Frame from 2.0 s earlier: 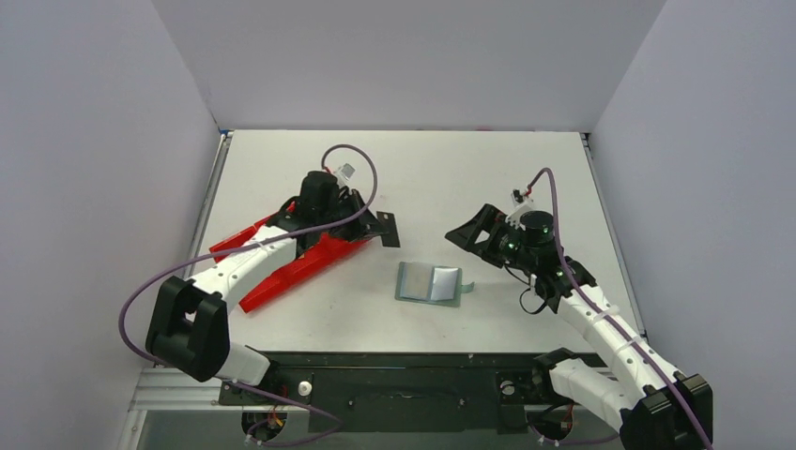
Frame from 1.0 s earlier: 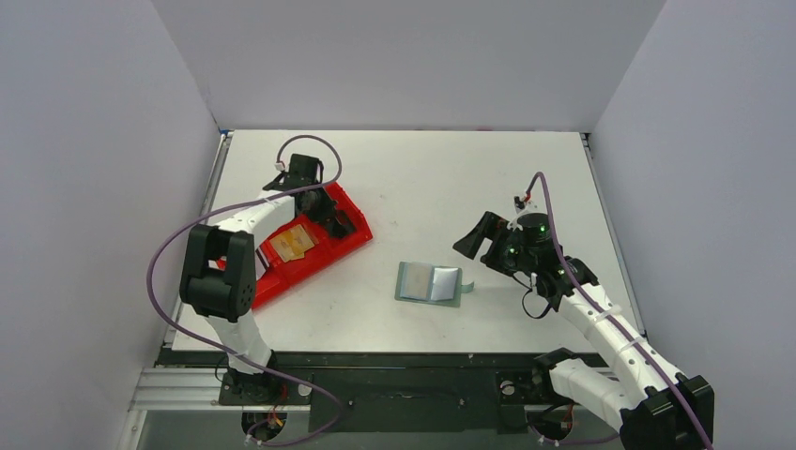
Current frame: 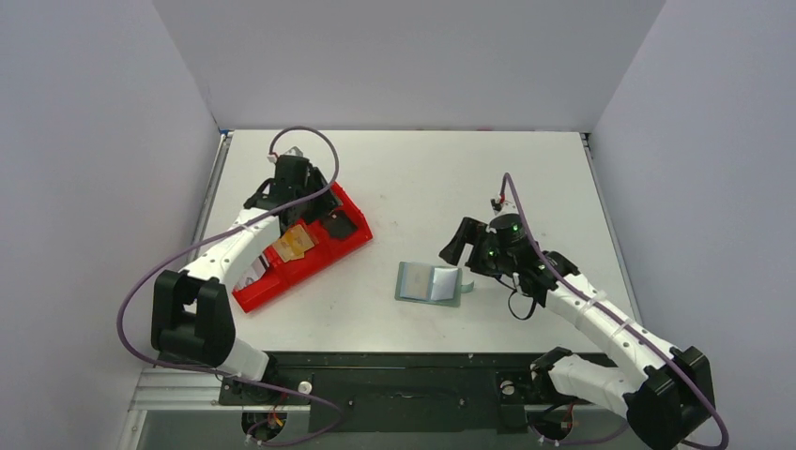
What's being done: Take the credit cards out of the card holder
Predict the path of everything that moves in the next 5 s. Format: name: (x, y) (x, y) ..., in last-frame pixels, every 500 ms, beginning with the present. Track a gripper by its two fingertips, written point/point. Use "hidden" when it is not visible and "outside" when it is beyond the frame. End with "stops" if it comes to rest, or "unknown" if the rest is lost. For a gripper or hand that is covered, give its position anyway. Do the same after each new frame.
robot's left gripper: (328, 210)/(339, 203) (346, 242)/(359, 238) (345, 246)/(358, 242) (347, 247)/(360, 243) (366, 261)/(379, 258) (389, 277)/(402, 275) (398, 272)/(411, 270) (402, 278)/(412, 277) (409, 281)/(410, 281) (408, 279)/(408, 279) (426, 282)/(431, 282)
robot's right gripper: (441, 254)/(466, 262) (420, 269)/(443, 272) (415, 278)/(435, 280) (416, 277)/(422, 277) (418, 277)/(418, 277) (418, 277)/(418, 277) (418, 277)/(418, 277) (418, 277)/(418, 277) (418, 276)/(418, 276) (423, 269)/(436, 272) (445, 261)/(459, 265)

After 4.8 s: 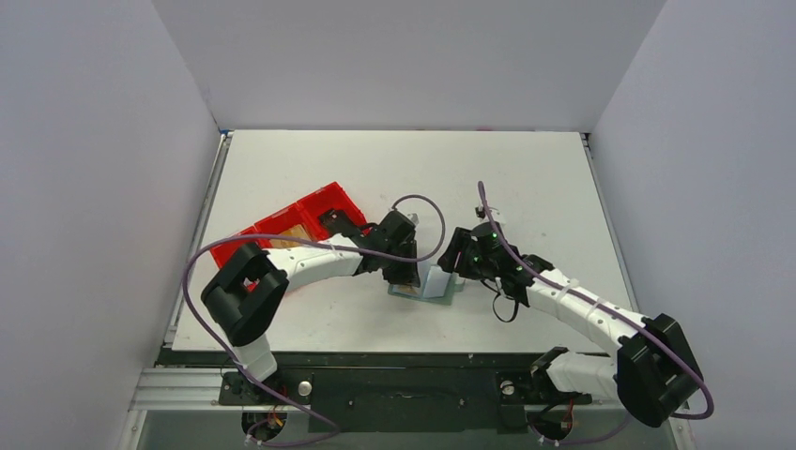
robot's left gripper: (417, 283)/(419, 283) (435, 282)/(445, 282) (442, 279)/(453, 279) (416, 260)/(428, 259) (395, 272)/(402, 271) (398, 278)/(398, 278) stops
robot's right gripper: (440, 261)/(455, 265) (455, 262)/(470, 266) (461, 264)/(476, 269) (445, 268)/(458, 272) (416, 276)/(425, 279) (414, 273)/(421, 276) (415, 268)/(422, 272) (417, 271)/(424, 274) stops

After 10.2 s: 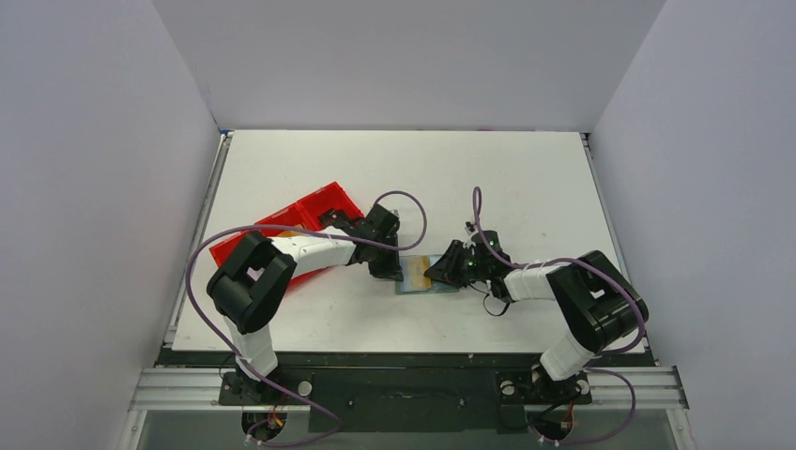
gold card: (420, 273) (423, 273) (430, 271) (438, 271) (445, 270) (439, 255) (433, 239) (427, 233) (421, 227) (420, 234) (366, 227)
robot's left gripper: (401, 278)/(401, 278) (401, 278)/(401, 278) (401, 278)/(401, 278) (401, 278)/(401, 278) (401, 277)/(401, 277) (391, 263)/(400, 262) (397, 236)/(406, 230) (410, 229)/(415, 222) (413, 226)/(415, 224) (416, 230)/(416, 230) (372, 227)/(372, 227)
robot's right gripper: (425, 274)/(428, 276) (427, 274)/(427, 274) (438, 272)/(438, 272) (445, 271)/(445, 271) (450, 269)/(450, 269) (450, 261)/(450, 261) (441, 240)/(441, 240) (432, 227)/(432, 227) (428, 229)/(428, 229) (424, 228)/(433, 239) (435, 231)/(453, 243)

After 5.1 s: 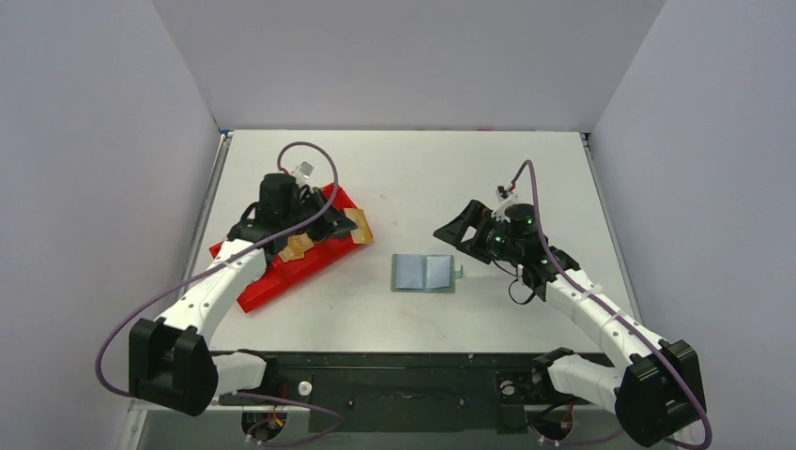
gold card: (357, 226) (315, 235) (297, 239) (298, 240) (298, 241) (298, 241) (298, 241) hidden hidden (298, 241) (298, 241)
green card holder: (423, 273) (423, 273) (423, 273) (423, 273) (423, 273) (422, 273) (422, 272) (415, 272) (407, 278) stops
robot's left gripper: (355, 224)/(355, 224) (286, 234)/(286, 234) (297, 241)/(297, 241) (289, 236)/(294, 231) (303, 228)/(311, 223) (338, 239)/(347, 235) (339, 243)/(348, 239) (348, 249)/(358, 246) (370, 272)/(379, 269) (382, 282)/(391, 279) (384, 278)/(393, 276)
robot's right gripper: (436, 233)/(454, 245) (437, 237)/(457, 248) (437, 238)/(458, 248) (435, 237)/(456, 248) (416, 246)/(441, 252) (405, 266)/(426, 268) (407, 272)/(423, 273) (407, 271)/(410, 272) (402, 281)/(402, 281) stops

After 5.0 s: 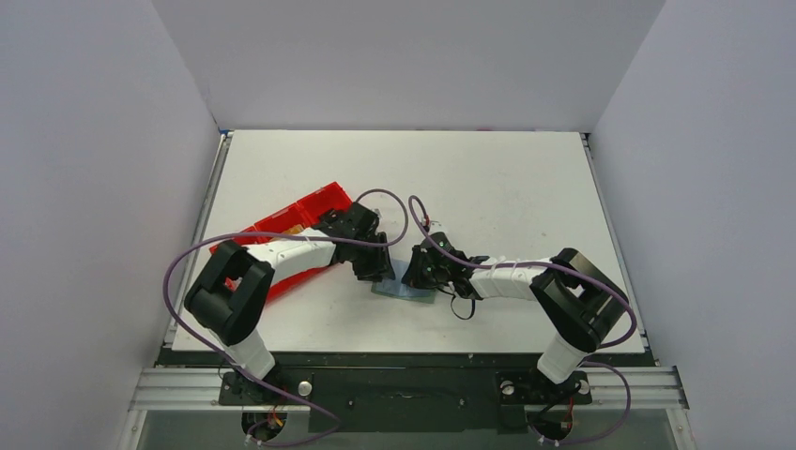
robot's left gripper: (384, 278)/(393, 276) (382, 268)/(392, 267) (394, 277)/(396, 277) (401, 289)/(401, 289) (418, 284)/(424, 283) (423, 288)/(435, 286) (382, 261)/(396, 257) (360, 274)/(374, 269) (358, 276)/(372, 271) (360, 278)/(374, 273) (369, 284)/(383, 280)
robot's right gripper: (403, 281)/(403, 281) (404, 281)/(404, 281) (403, 280)/(409, 280) (418, 272)/(432, 274) (434, 261)/(450, 264) (445, 264)/(462, 267) (413, 279)/(431, 279) (390, 296)/(408, 293) (390, 296)/(402, 294) (395, 291)/(396, 291) (396, 289)/(396, 289)

